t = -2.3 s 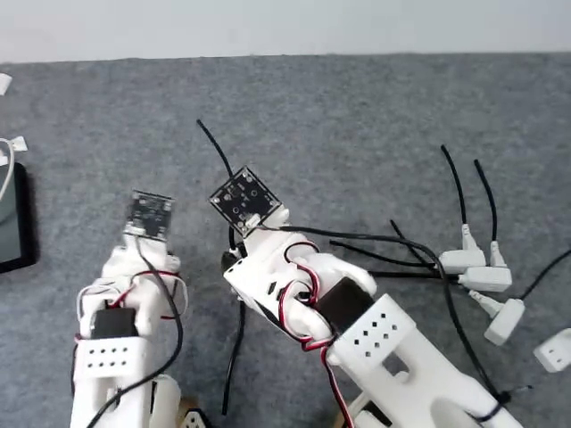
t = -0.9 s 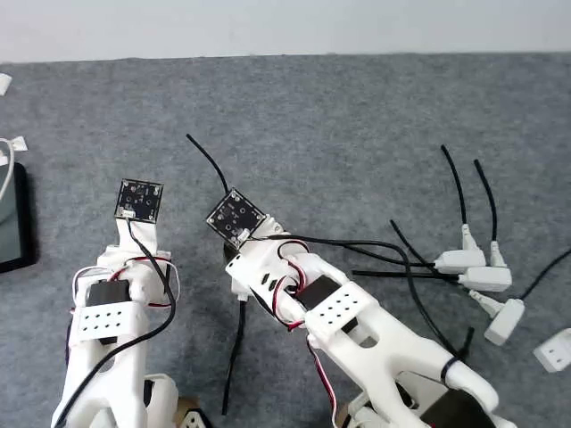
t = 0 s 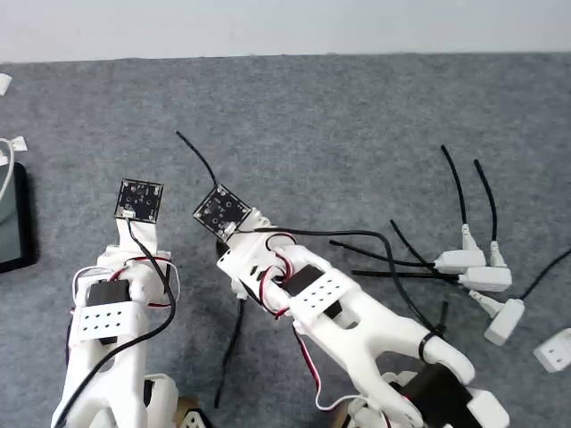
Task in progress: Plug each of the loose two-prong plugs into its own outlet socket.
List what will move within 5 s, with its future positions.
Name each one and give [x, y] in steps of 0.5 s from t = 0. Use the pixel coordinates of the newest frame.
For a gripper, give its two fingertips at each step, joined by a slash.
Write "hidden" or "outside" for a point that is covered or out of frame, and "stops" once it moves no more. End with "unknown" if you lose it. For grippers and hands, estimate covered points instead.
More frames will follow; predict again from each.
white outlet socket with black cord: [243, 275] [247, 274] [250, 273] [253, 272] [253, 272] [251, 273] [240, 265] [234, 259] stops
white two-prong plug with black cord: [231, 253] [245, 256] [260, 259] [299, 266] [320, 272] [320, 273] [320, 274] [320, 274] [321, 277] stops
left gripper: [145, 254]/[154, 255] [155, 255]/[165, 257] [165, 257]/[175, 258] [192, 264]/[209, 270] [225, 270]/[255, 284] [234, 271]/[261, 279] [227, 266]/[254, 269] [216, 259]/[270, 255] [201, 258]/[275, 253] [194, 261]/[268, 263] [191, 259]/[264, 260]
right gripper: [222, 255]/[237, 243] [237, 257]/[252, 246] [252, 259]/[268, 249] [289, 264]/[307, 257] [310, 271]/[328, 265] [310, 273]/[328, 267] [310, 274]/[328, 267] [310, 274]/[328, 267] [312, 279]/[329, 272] stops

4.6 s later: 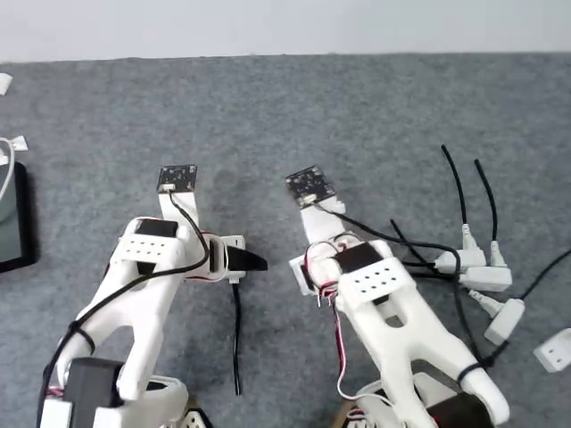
white outlet socket with black cord: [234, 259] [234, 259] [234, 259] [234, 259] [234, 259] [234, 259] [234, 259] [234, 259] [234, 259] [230, 258] [209, 253]
white two-prong plug with black cord: [324, 281] [324, 278] [323, 278] [323, 278] [323, 277] [323, 277] [323, 277] [322, 278] [321, 278] [313, 272] [274, 270]
left gripper: [194, 262]/[268, 266] [190, 259]/[263, 259] [190, 259]/[263, 259] [191, 259]/[264, 260] [191, 259]/[264, 260] [191, 259]/[264, 260] [191, 259]/[264, 260] [191, 259]/[264, 260] [191, 259]/[264, 260] [193, 258]/[257, 259] [193, 252]/[226, 256]
right gripper: [315, 284]/[333, 278] [315, 280]/[333, 275] [314, 283]/[332, 276] [314, 282]/[332, 276] [314, 280]/[332, 276] [314, 281]/[332, 276] [314, 281]/[332, 276] [313, 281]/[331, 276] [312, 282]/[330, 276] [303, 275]/[321, 269] [262, 273]/[278, 263]

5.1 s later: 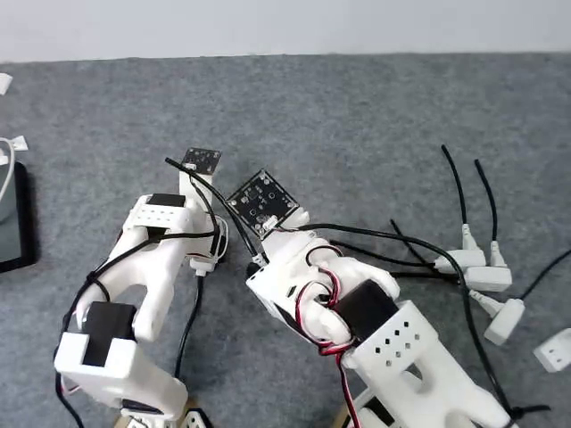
white outlet socket with black cord: [205, 252] [205, 252] [209, 258] [214, 266] [213, 266] [213, 266] [215, 264] [226, 257] [247, 254] stops
white two-prong plug with black cord: [266, 270] [265, 272] [262, 268] [261, 268] [261, 263] [272, 249] [276, 247] [289, 249] [299, 245] [300, 243] [292, 250]
left gripper: [193, 251]/[219, 255] [192, 251]/[248, 261] [196, 260]/[259, 278] [204, 273]/[265, 297] [203, 271]/[265, 292] [191, 256]/[258, 258] [195, 262]/[251, 263] [212, 258]/[244, 256] [232, 253]/[276, 245] [219, 252]/[291, 242] [198, 258]/[257, 258]
right gripper: [253, 273]/[269, 261] [253, 275]/[269, 263] [251, 271]/[267, 259] [249, 270]/[265, 258] [248, 264]/[264, 253] [257, 248]/[274, 238] [262, 246]/[279, 237] [276, 248]/[293, 239] [286, 244]/[304, 236] [288, 243]/[306, 235] [280, 250]/[297, 241]

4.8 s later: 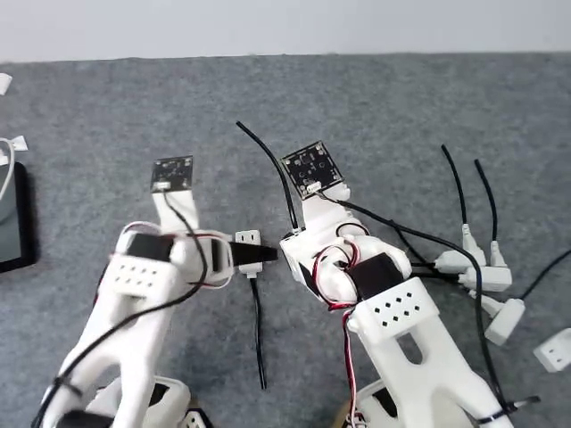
white two-prong plug with black cord: [300, 243] [279, 260] [259, 279] [251, 281] [249, 271] [249, 267] [261, 265] [262, 269] [256, 276] [252, 270] [249, 247]
left gripper: [201, 254]/[277, 254] [194, 263]/[225, 264] [196, 270]/[207, 273] [195, 271]/[205, 274] [190, 268]/[200, 271] [194, 272]/[203, 275] [188, 269]/[198, 273] [185, 267]/[194, 270] [191, 272]/[200, 276] [187, 273]/[196, 277] [170, 265]/[180, 267]
right gripper: [288, 243]/[306, 235] [267, 260]/[284, 250] [247, 281]/[263, 269] [238, 283]/[254, 270] [236, 270]/[253, 259] [237, 267]/[254, 255] [249, 264]/[266, 253] [249, 269]/[266, 258] [243, 278]/[260, 266] [240, 271]/[256, 259] [236, 245]/[252, 235]

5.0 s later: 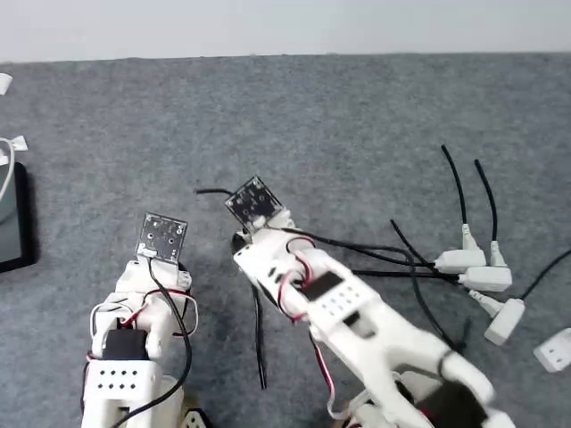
white outlet socket with black cord: [249, 253] [249, 253] [249, 253] [248, 252] [252, 260] [254, 269] [254, 273] [248, 275] [283, 263] [437, 257] hidden
white two-prong plug with black cord: [249, 247] [248, 239] [248, 239] [245, 235] [250, 244] [254, 254] [252, 259] [244, 258] [280, 245] [442, 239] [542, 287]
left gripper: [170, 265]/[180, 267] [170, 265]/[180, 267] [170, 265]/[180, 267] [170, 265]/[180, 267] [170, 265]/[180, 267] [170, 265]/[180, 267] [161, 259]/[171, 260] [149, 253]/[158, 254] [141, 247]/[150, 247] stops
right gripper: [236, 245]/[252, 235] [236, 237]/[252, 226] [236, 237]/[252, 226] [232, 233]/[248, 223] [239, 244]/[255, 234] [245, 256]/[261, 245] [244, 264]/[261, 255] [235, 263]/[253, 255] [271, 249]/[289, 243] [433, 238]/[451, 241] [535, 281]/[549, 293]

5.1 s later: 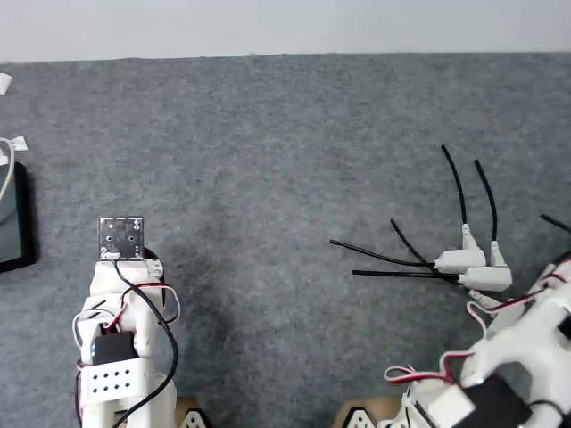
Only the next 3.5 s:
left gripper: [139, 249]/[149, 249] [145, 252]/[155, 253] [143, 264]/[153, 265] [143, 274]/[153, 275] [146, 296]/[155, 297] [146, 300]/[156, 301] stops
right gripper: [548, 291]/[561, 304] [536, 276]/[562, 297] [459, 309]/[476, 315] [437, 322]/[449, 324] [429, 333]/[439, 335] stops

